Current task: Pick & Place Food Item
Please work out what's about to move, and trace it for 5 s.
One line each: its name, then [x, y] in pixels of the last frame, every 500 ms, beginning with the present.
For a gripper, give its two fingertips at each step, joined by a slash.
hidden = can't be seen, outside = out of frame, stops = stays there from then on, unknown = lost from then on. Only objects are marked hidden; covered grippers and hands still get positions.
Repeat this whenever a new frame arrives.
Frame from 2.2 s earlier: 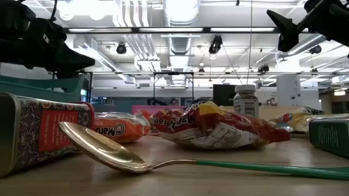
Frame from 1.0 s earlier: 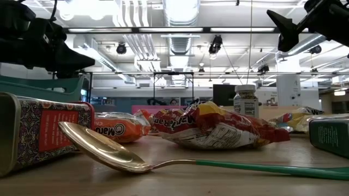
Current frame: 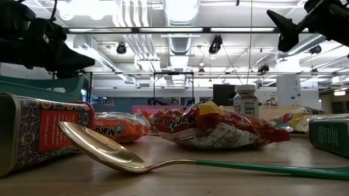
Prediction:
robot's left gripper: [94, 63]/[94, 63] [94, 63]/[94, 63] [94, 63]/[94, 63] [94, 63]/[94, 63] [94, 63]/[94, 63] [94, 63]/[94, 63] [94, 63]/[94, 63] [94, 63]/[94, 63] [91, 28]/[90, 27] [106, 28]/[106, 27] [110, 30]/[110, 29]
robot's right gripper: outside/[266, 12] outside/[266, 12] outside/[263, 17] outside/[266, 18] outside/[257, 12] outside/[246, 5] [240, 42]/[246, 56] [241, 66]/[244, 71] [244, 72]/[245, 77] [244, 74]/[244, 79] [244, 83]/[243, 88]

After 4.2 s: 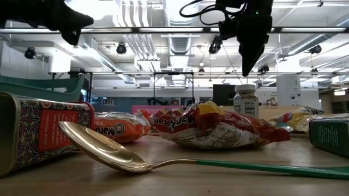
white-capped bottle: [246, 107] [246, 107] [246, 107] [246, 107] [245, 107] [245, 107] [245, 107] [245, 107] [243, 102] [237, 79] [252, 83]
robot's left gripper: [94, 24]/[93, 23] [110, 26]/[110, 25] [110, 30]/[110, 30] stops
robot's right gripper: [245, 72]/[245, 77] [243, 80]/[243, 84] [243, 85]/[243, 89] [245, 94]/[245, 97] [245, 96]/[245, 98] [247, 96]/[245, 98] [245, 95]/[240, 98] [243, 96]/[241, 97] [241, 89]/[240, 91] [230, 64]/[233, 65] [249, 73]/[254, 72]

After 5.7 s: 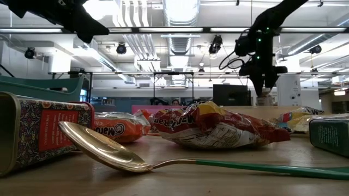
white-capped bottle: [264, 103] [272, 109] [271, 109] stops
robot's right gripper: [259, 96]/[266, 95] [265, 104]/[273, 103] [264, 105]/[272, 104] [262, 107]/[275, 105] [264, 106]/[277, 104] [262, 97]/[270, 95] [260, 85]/[268, 81] [281, 81]/[278, 82] [303, 103]/[288, 98] [318, 123]/[292, 111] [304, 123]/[296, 117]

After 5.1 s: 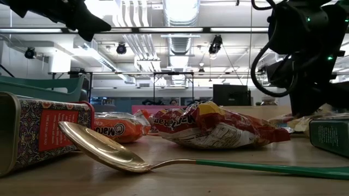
light blue snack bag: [300, 119] [288, 108] [238, 79] [226, 70] [217, 62] [213, 54] [212, 46] [207, 40] [206, 38] stops
teal-handled utensil: hidden hidden [275, 139] [282, 139] stops
robot's left gripper: [111, 29]/[110, 28] [111, 27]/[111, 27] [112, 40]/[112, 39] [115, 38]/[115, 37] [118, 27]/[117, 26] [141, 35]/[139, 29] [159, 22]/[146, 4] [174, 28]/[161, 10] [174, 27]/[159, 10] [169, 18]/[166, 15] [168, 18]/[168, 18]
robot's right gripper: [302, 121]/[297, 118] [282, 102]/[282, 102] [231, 48]/[231, 48] [214, 34]/[214, 34] [204, 21]/[204, 21] [203, 16]/[203, 16] [203, 0]/[203, 1] outside outside outside outside

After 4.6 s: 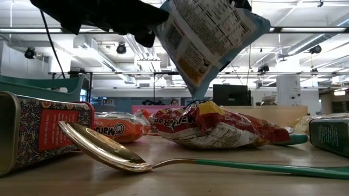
light blue snack bag: [207, 38] [209, 38] [201, 50] [148, 41] [95, 33] [58, 51] [48, 78] [47, 85] stops
robot's left gripper: [168, 17]/[167, 16] [168, 19]/[168, 19] [168, 23]/[168, 23] [123, 7]/[123, 7] [74, 9]/[74, 9] [46, 28]/[46, 28] [43, 64]/[43, 64] [41, 79]/[41, 79] [43, 80]/[41, 79] [45, 80]/[41, 75] [51, 64]/[54, 53]
robot's right gripper: outside outside outside/[185, 4] outside outside/[185, 3] outside/[187, 8] outside/[189, 14] outside/[189, 15] outside/[189, 16] outside/[190, 18] outside/[191, 21]

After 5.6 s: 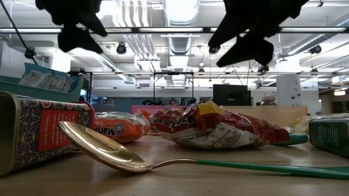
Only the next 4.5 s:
dark green tin: [334, 137] [334, 137] [334, 137] [334, 137] [334, 137] [334, 137] [334, 137] [334, 137] [339, 138] [342, 138]
silver metal spoon: [256, 131] [256, 131] [256, 131] [256, 131] [256, 131] [256, 131] hidden [261, 131] [265, 130] [243, 99]
teal-handled utensil: [282, 139] [282, 139] [282, 139] [282, 139] [282, 139] [282, 139] [282, 139] [284, 139] [291, 139] [296, 138]
yellow ramen packet: [325, 125] [325, 125] [325, 125] [325, 125] [325, 125] [325, 125] [324, 125] [320, 125] stops
robot's left gripper: [103, 54]/[106, 38] [110, 49]/[111, 35] stops
robot's right gripper: [210, 48]/[218, 66] [233, 74]/[252, 90] [252, 84]/[260, 90] [275, 108]/[287, 116] [257, 105]/[287, 125] [247, 113]/[275, 133] [253, 120]/[274, 134] [257, 136]/[260, 137] [254, 133]/[254, 133] [239, 101]/[239, 101]

